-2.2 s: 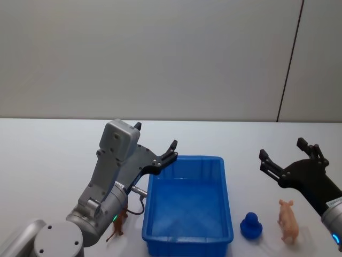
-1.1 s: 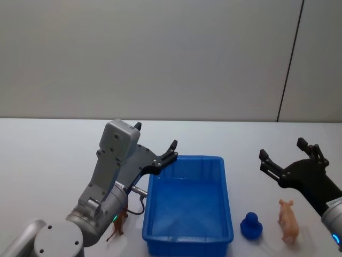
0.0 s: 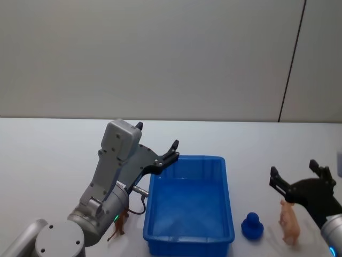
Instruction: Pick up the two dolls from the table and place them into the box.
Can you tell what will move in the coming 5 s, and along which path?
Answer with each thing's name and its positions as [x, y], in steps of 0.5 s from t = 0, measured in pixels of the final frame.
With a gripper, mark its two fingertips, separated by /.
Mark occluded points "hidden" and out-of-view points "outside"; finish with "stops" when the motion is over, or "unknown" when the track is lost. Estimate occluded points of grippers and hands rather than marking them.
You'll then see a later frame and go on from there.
pink toy pig: [289, 222] [289, 222] [289, 222] [289, 222] [288, 219] [287, 216] [277, 194] [246, 177] [230, 186] [215, 194] [199, 203]
robot's right gripper: [270, 171]/[306, 164] [273, 194]/[309, 187] [275, 212]/[310, 206] [271, 222]/[305, 216] [271, 227]/[294, 222] [278, 224]/[291, 221] [268, 203]/[280, 200] [237, 189]/[249, 184] [205, 183]/[216, 177] [194, 189]/[217, 177] [209, 194]/[239, 180]

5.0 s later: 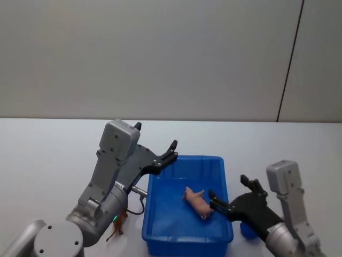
blue rubber duck: [251, 226] [251, 226] [251, 226] [251, 226] [251, 226] [252, 224] [250, 210] [236, 188] [214, 199] [209, 220] [211, 228]
robot's right gripper: [209, 194]/[239, 180] [232, 203]/[264, 191] [243, 214]/[274, 203] [236, 221]/[266, 210] [232, 223]/[253, 214] [239, 220]/[247, 216] [241, 206]/[247, 204] [228, 182]/[232, 180] [202, 178]/[209, 174] [196, 180]/[215, 171] [219, 177]/[250, 166]

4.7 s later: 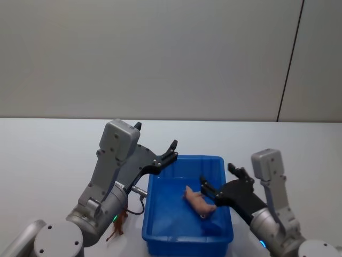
brown toy lion: [120, 210] [120, 210] [120, 210] [120, 210] [120, 210] [120, 210] [120, 210] [120, 210] [122, 201] [124, 189] [126, 176]
robot's left gripper: [138, 124]/[172, 141] [138, 124]/[172, 141] [135, 126]/[169, 142] [120, 138]/[154, 150] [109, 158]/[142, 168] [104, 178]/[136, 186] [101, 190]/[133, 197] [100, 198]/[131, 205] [108, 205]/[127, 210] [114, 205]/[124, 207] [116, 182]/[127, 185]
robot's right gripper: [201, 180]/[226, 169] [228, 176]/[260, 166] [240, 174]/[273, 165] [244, 174]/[277, 165] stops

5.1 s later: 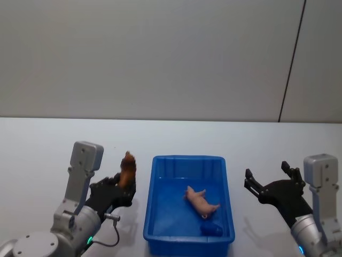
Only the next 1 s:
pink toy pig: [199, 203] [199, 203] [205, 195]
brown toy lion: [127, 174] [145, 155] [197, 221]
robot's left gripper: [117, 176]/[128, 179] [135, 156]/[146, 160] [159, 148]/[181, 160]

